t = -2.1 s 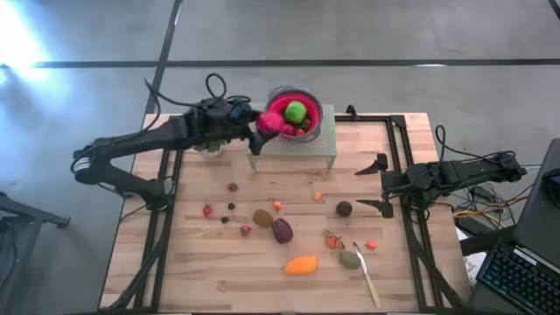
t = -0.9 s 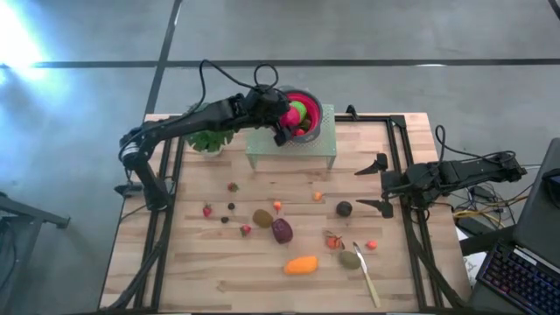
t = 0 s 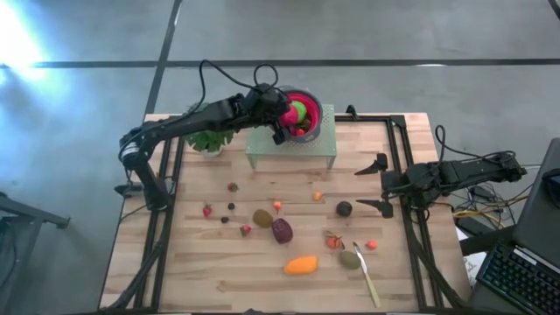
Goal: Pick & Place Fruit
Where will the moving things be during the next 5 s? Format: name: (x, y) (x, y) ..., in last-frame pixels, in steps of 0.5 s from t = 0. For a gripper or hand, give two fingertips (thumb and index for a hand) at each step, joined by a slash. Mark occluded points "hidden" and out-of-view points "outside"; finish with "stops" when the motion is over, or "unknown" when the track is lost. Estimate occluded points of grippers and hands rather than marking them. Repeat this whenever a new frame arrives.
brown kiwi: (263, 219) (263, 219) (263, 219) (263, 219) hidden hidden hidden (263, 218) (268, 212) (283, 190) (297, 146)
robot's left gripper: (283, 102)/(293, 123) (283, 100)/(294, 121) (286, 108)/(295, 131) (273, 158)/(277, 182) (270, 200)/(266, 224) (264, 206)/(261, 228) (264, 209)/(261, 231) (264, 210)/(262, 228) (262, 209)/(261, 224) (286, 178)/(286, 194) (294, 129)/(299, 146)

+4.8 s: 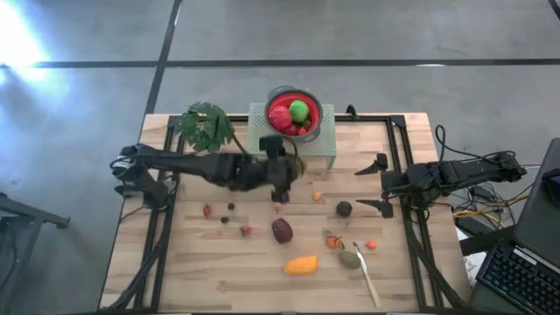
brown kiwi: (295, 166) (300, 116) (301, 118) (301, 119) stops
robot's left gripper: (294, 152)/(297, 168) (296, 107)/(302, 123) (300, 109)/(306, 124) (301, 108)/(307, 123) (300, 109)/(305, 126) (294, 100)/(301, 122) (294, 138)/(297, 164) (280, 172)/(279, 198) (275, 198)/(268, 223) (268, 207)/(261, 230) (268, 213)/(261, 235)
robot's right gripper: (356, 200)/(354, 176) (356, 200)/(354, 176) (356, 200)/(354, 176) (356, 200)/(354, 176) (356, 200)/(354, 176) (356, 200)/(354, 176) (356, 200)/(354, 176) (355, 200)/(354, 175) (356, 186)/(353, 159) (331, 200)/(329, 176) (327, 207)/(325, 184)

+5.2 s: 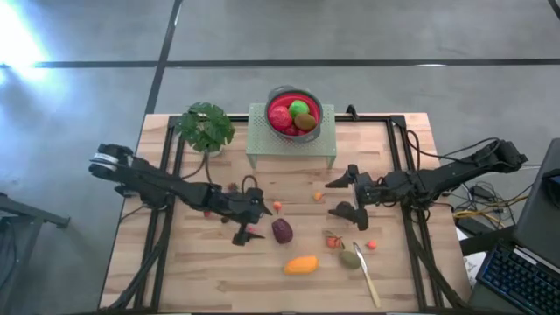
dark purple oblong fruit: (282, 231) (282, 231) (283, 232) (285, 233) (283, 232) (283, 231) (282, 222) (280, 211) (281, 204) (281, 194) (282, 184)
robot's left gripper: (272, 216)/(265, 238) (279, 220)/(271, 242) (282, 220)/(273, 240) (288, 222)/(277, 241) (286, 223)/(276, 240) (284, 225)/(277, 239) (281, 212)/(277, 228) (279, 204)/(276, 221) (280, 196)/(278, 214) (282, 194)/(280, 212) (285, 189)/(283, 207)

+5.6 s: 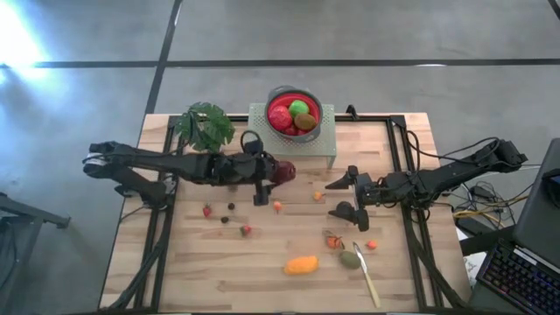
dark purple oblong fruit: (283, 172) (281, 125) (277, 89) (285, 85) (285, 90) (285, 92) (285, 94) stops
human hand: outside outside outside (242, 301)/(244, 280) (245, 304)/(248, 290) (244, 304)/(245, 293) (243, 304)/(240, 293) outside outside outside outside
robot's left gripper: (280, 162)/(282, 180) (276, 116)/(283, 133) (274, 84)/(281, 99) (283, 79)/(288, 94) (281, 83)/(286, 98) (283, 88)/(287, 104) (282, 84)/(286, 103) (273, 72)/(280, 93) (278, 111)/(280, 133) (275, 144)/(275, 166) (259, 148)/(259, 170)
robot's right gripper: (329, 211)/(325, 188) (326, 200)/(326, 180) (327, 183)/(330, 164) (327, 165)/(335, 147) (328, 162)/(337, 144) (328, 162)/(337, 144) (328, 162)/(337, 145) (328, 162)/(337, 145) (327, 188)/(328, 164) (327, 226)/(323, 200) (320, 252)/(314, 226)

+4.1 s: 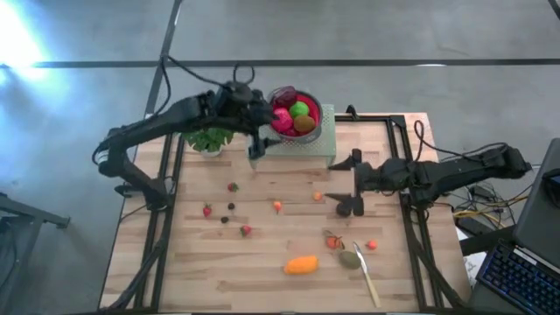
robot's left gripper: (279, 120)/(281, 142) (271, 147)/(271, 169) (258, 148)/(258, 170) stops
robot's right gripper: (327, 194)/(327, 169) (327, 234)/(322, 207) (318, 255)/(312, 229) (312, 273)/(306, 248) (306, 278)/(302, 254) (306, 273)/(303, 253) (308, 267)/(305, 255) (307, 270)/(303, 248) (306, 270)/(303, 247) (317, 246)/(317, 222) (334, 229)/(342, 207)

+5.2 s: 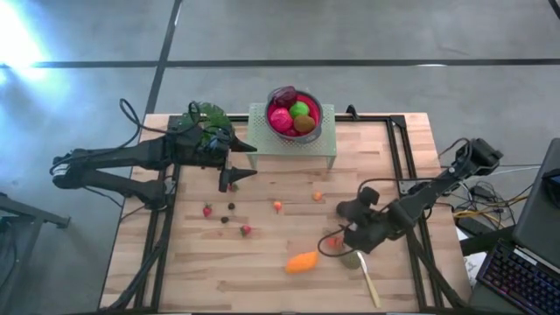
black round fruit: (344, 209) (344, 209) (344, 209) (345, 208) (344, 208) (336, 213) (326, 187) (321, 135) (312, 110) stops
robot's right gripper: (339, 225)/(348, 204) (341, 216)/(351, 198) (338, 215)/(348, 198) (339, 213)/(346, 200) (338, 213)/(345, 201) (332, 218)/(336, 205) (323, 194)/(327, 180) (314, 141)/(320, 128) (307, 114)/(314, 103) (302, 104)/(310, 94) (298, 108)/(308, 94)

